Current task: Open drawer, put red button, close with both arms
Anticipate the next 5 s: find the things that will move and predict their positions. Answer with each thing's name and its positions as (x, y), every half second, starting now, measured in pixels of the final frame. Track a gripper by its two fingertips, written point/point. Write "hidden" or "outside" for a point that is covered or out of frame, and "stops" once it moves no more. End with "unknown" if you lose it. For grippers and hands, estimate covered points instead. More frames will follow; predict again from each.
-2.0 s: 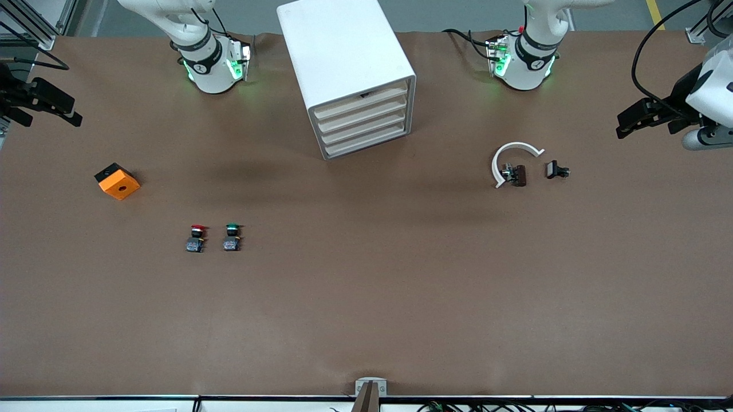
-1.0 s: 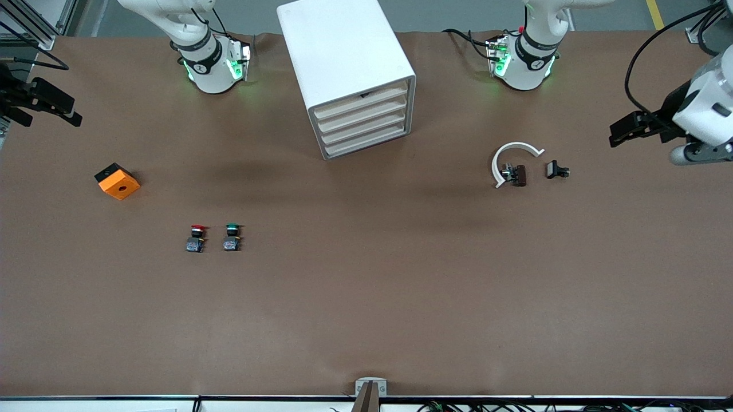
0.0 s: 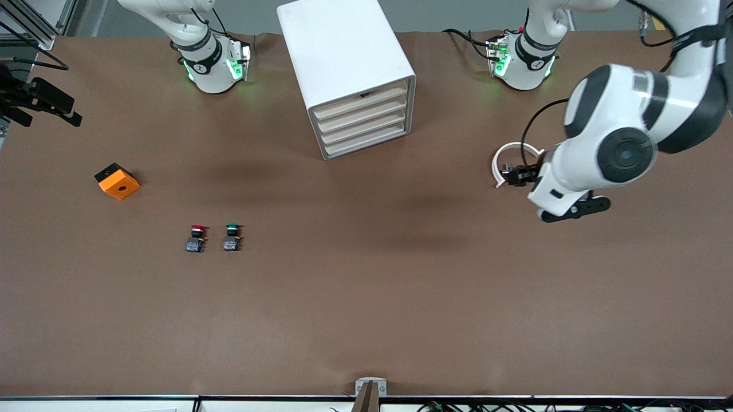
white drawer: (349, 77) (349, 77) (349, 77) (349, 77) (349, 77) (349, 77) (349, 77) (349, 77) (350, 80) (353, 88) (363, 110)
robot's left gripper: (515, 176)/(554, 166) (467, 184)/(497, 164) (443, 183)/(466, 159) (420, 181)/(428, 152) (399, 169)/(399, 140) (387, 157)/(383, 131) (383, 142)/(375, 120) (373, 128)/(368, 113) (367, 117)/(364, 109) (367, 116)/(365, 112) (381, 149)/(380, 145)
robot's right gripper: (32, 122)/(78, 122) (31, 122)/(77, 122) (30, 122)/(77, 122) (31, 122)/(77, 122) (37, 132)/(82, 133) (48, 157)/(89, 160) (71, 187)/(108, 190) (116, 219)/(148, 222) (157, 237)/(186, 241) (171, 243)/(199, 247) (181, 245)/(207, 249)

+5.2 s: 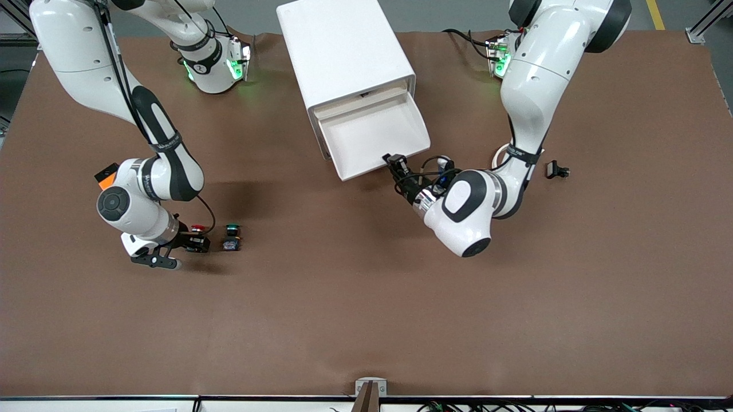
red push button: (196, 238) (211, 226) (227, 213) (282, 188) (341, 164) (372, 161) (386, 165) (395, 167) stops
white drawer: (369, 122) (372, 134) (376, 145) stops
robot's left gripper: (386, 159)/(385, 155) (394, 183)/(393, 178) (402, 207)/(395, 185) (447, 237)/(442, 204) (489, 250)/(498, 213) (507, 246)/(534, 219) (512, 241)/(544, 221) (498, 230)/(531, 217) (475, 229)/(509, 220) (455, 223)/(488, 217) (423, 218)/(455, 215)
robot's right gripper: (186, 246)/(204, 249) (185, 239)/(198, 242) (206, 222)/(220, 228) (272, 201)/(285, 208) (332, 167)/(344, 176) (357, 165)/(368, 175) (376, 172)/(386, 181) (383, 167)/(393, 177) (383, 167)/(395, 180) (372, 161)/(393, 185) (326, 169)/(356, 191)

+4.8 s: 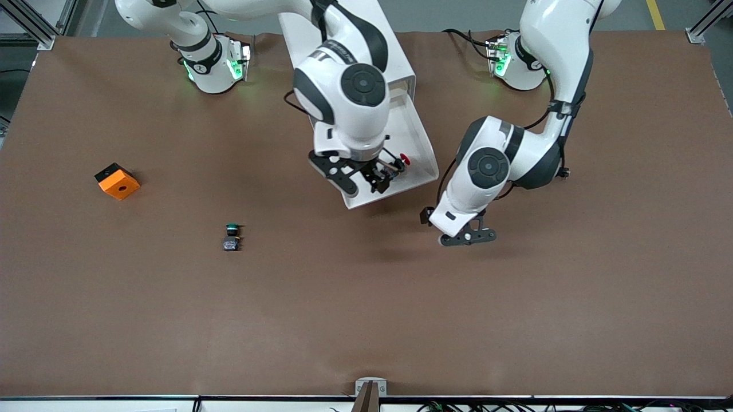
red push button: (395, 167) (395, 167) (391, 161) (385, 144) hidden hidden hidden hidden hidden hidden hidden
white drawer: (377, 148) (377, 148) (373, 140) (363, 113) (351, 82) stops
robot's left gripper: (430, 222)/(463, 218) (408, 209)/(439, 205) (390, 192)/(421, 187) (374, 164)/(403, 157) (358, 137)/(387, 128) (351, 129)/(378, 117) (371, 171)/(397, 153) (441, 215)/(468, 193) (521, 225)/(549, 201) (610, 197)/(644, 176) (638, 157)/(684, 149)
robot's right gripper: (347, 166)/(373, 189) (263, 173)/(300, 190) (146, 179)/(191, 184) (60, 178)/(107, 177) (45, 170)/(91, 170) (40, 170)/(85, 170) (37, 163)/(83, 163) (33, 152)/(81, 151) (17, 140)/(65, 142) (27, 132)/(74, 133) (25, 131)/(72, 132)

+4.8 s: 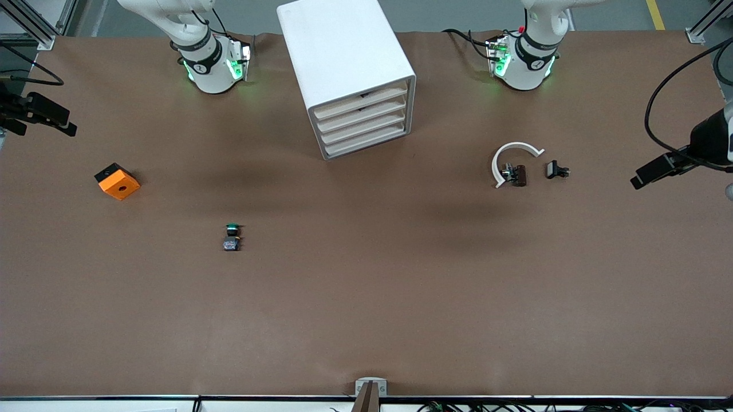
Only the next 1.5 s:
robot's left gripper: (636, 183)/(677, 170) (631, 130)/(680, 123) (604, 118)/(654, 115) (611, 131)/(659, 128)

